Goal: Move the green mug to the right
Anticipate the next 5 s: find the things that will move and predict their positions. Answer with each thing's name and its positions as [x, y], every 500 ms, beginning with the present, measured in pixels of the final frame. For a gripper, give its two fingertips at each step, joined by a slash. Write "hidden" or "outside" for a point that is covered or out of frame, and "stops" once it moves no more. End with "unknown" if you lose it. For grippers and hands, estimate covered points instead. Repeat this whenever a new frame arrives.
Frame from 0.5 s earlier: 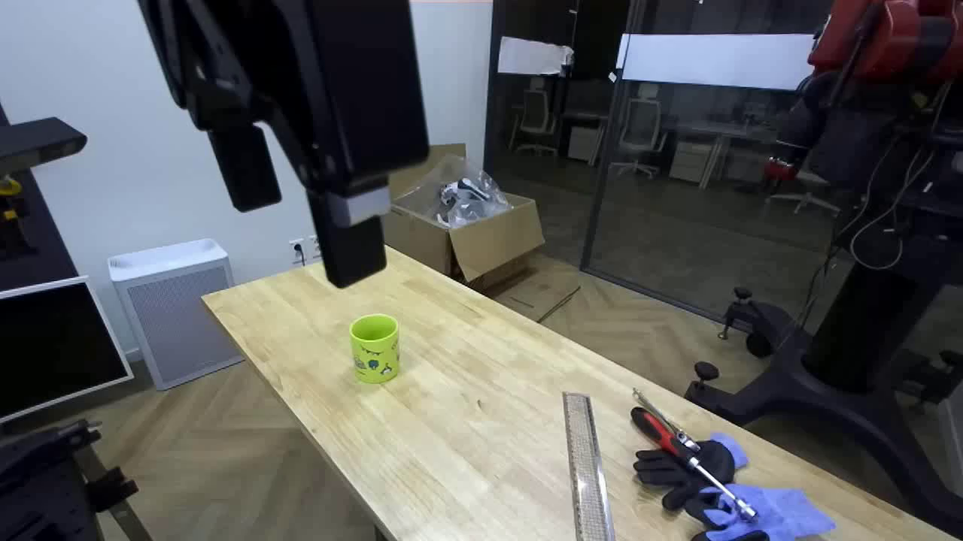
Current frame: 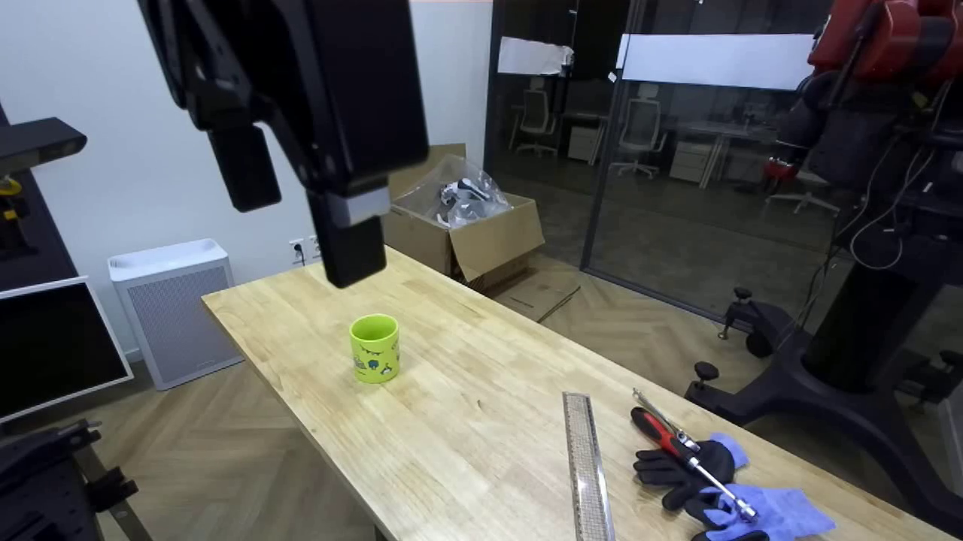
gripper: [360, 272]/[267, 208] [360, 273]/[267, 208] [454, 304]/[371, 235] [492, 360]/[438, 309] [495, 364]/[460, 331] [487, 368]/[452, 336] [429, 348]/[392, 325] [410, 340]/[369, 325] [425, 349]/[381, 338] stops

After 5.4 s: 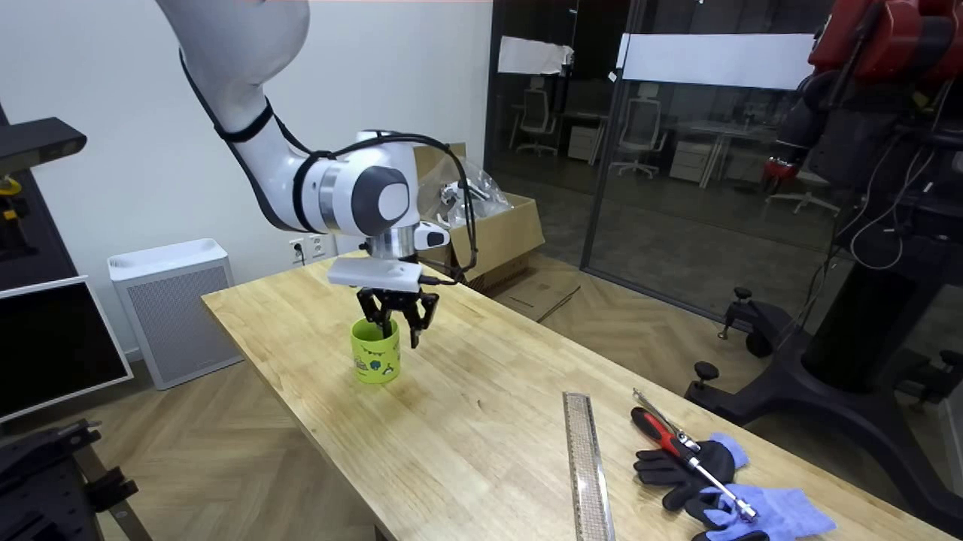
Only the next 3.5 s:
green mug: [376, 350] [379, 353] [384, 359] [403, 381] [417, 399] stops
gripper: [414, 344]/[389, 340] [400, 342]/[396, 341] [403, 347]/[398, 346] [426, 375]/[422, 374] [439, 397]/[435, 395] [448, 404]/[429, 393] [459, 390]/[417, 368] [459, 387]/[412, 362]

